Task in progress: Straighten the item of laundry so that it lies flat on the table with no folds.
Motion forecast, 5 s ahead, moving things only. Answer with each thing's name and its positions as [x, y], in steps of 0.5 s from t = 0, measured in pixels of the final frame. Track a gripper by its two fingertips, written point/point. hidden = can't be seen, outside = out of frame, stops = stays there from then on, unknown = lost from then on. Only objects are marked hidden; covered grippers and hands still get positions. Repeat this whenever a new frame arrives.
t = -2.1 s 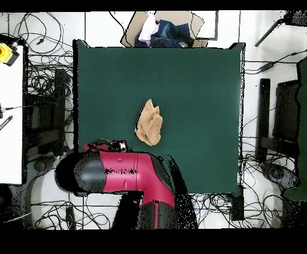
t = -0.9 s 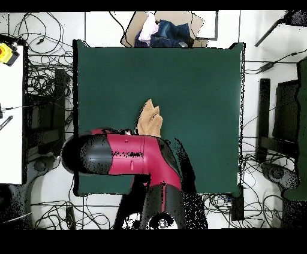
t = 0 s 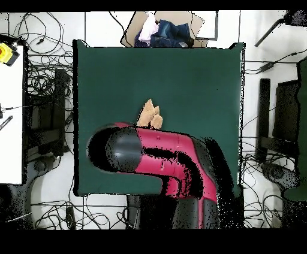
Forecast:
gripper: [133, 130]/[146, 130] [150, 119]/[162, 120] [150, 115]/[162, 115] [155, 109]/[167, 110] [178, 95]/[189, 97] [190, 88]/[200, 90] [186, 91]/[196, 91] [180, 87]/[190, 88] [171, 82]/[181, 83] [168, 82]/[178, 83] [164, 93]/[173, 94]

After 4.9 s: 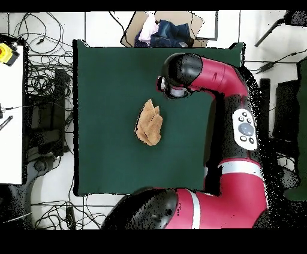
gripper: [165, 89]/[175, 90] [161, 109]/[170, 109] [163, 116]/[172, 115] [165, 111]/[174, 111] [158, 108]/[168, 108] [148, 102]/[159, 102] [142, 103]/[152, 104] [138, 106]/[147, 105] [140, 108]/[149, 108] [143, 108]/[151, 107] [142, 102]/[150, 102]

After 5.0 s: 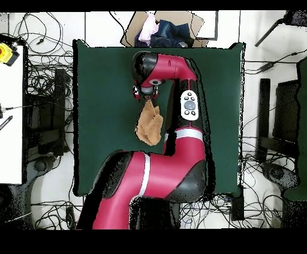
tan towel: [149, 125] [149, 125] [149, 125] [149, 125] [151, 126] [152, 127] [150, 128] [150, 132] [152, 129] [153, 127] [153, 127]
gripper: [142, 102]/[150, 101] [141, 100]/[149, 99] [142, 100]/[150, 100] [147, 103]/[155, 102] [152, 103]/[161, 102] [154, 104]/[162, 103] [153, 107]/[161, 106] [150, 117]/[159, 116] [151, 114]/[160, 113] stops

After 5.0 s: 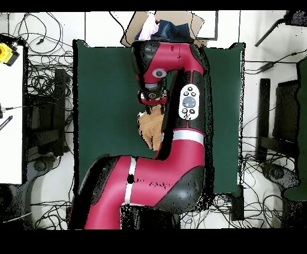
tan towel: [153, 127] [153, 126] [153, 126] [153, 126] [153, 126] [153, 126] [153, 126] [154, 127] [155, 128] [161, 137] [171, 145]
gripper: [151, 114]/[160, 113] [154, 109]/[163, 108] [160, 103]/[168, 102] [160, 104]/[168, 103] [159, 108]/[167, 107] [160, 114]/[168, 113] [161, 114]/[169, 113] [162, 116]/[170, 115] [167, 126]/[175, 124] [173, 136]/[182, 135] [181, 147]/[191, 146]

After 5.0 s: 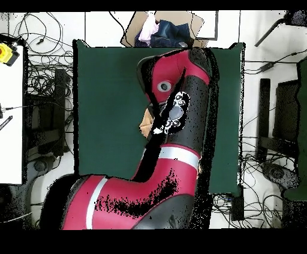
gripper: [181, 147]/[191, 146] [187, 153]/[198, 152] [192, 114]/[202, 112] [191, 92]/[200, 92] [176, 111]/[186, 112] [175, 107]/[185, 107] [169, 103]/[178, 102] [160, 113]/[168, 111] [162, 120]/[170, 117] [167, 121]/[175, 119] [170, 122]/[177, 120]

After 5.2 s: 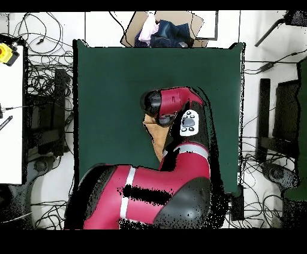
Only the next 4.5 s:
tan towel: [174, 143] [175, 142] [180, 141] [191, 138] [201, 136] stops
gripper: [173, 121]/[175, 121] [176, 121]/[176, 121] [186, 121]/[186, 121] [217, 123]/[217, 123] [229, 119]/[229, 119] [227, 118]/[235, 114] [230, 114]/[240, 111] [229, 110]/[239, 108] [218, 103]/[227, 103] [213, 101]/[223, 99]

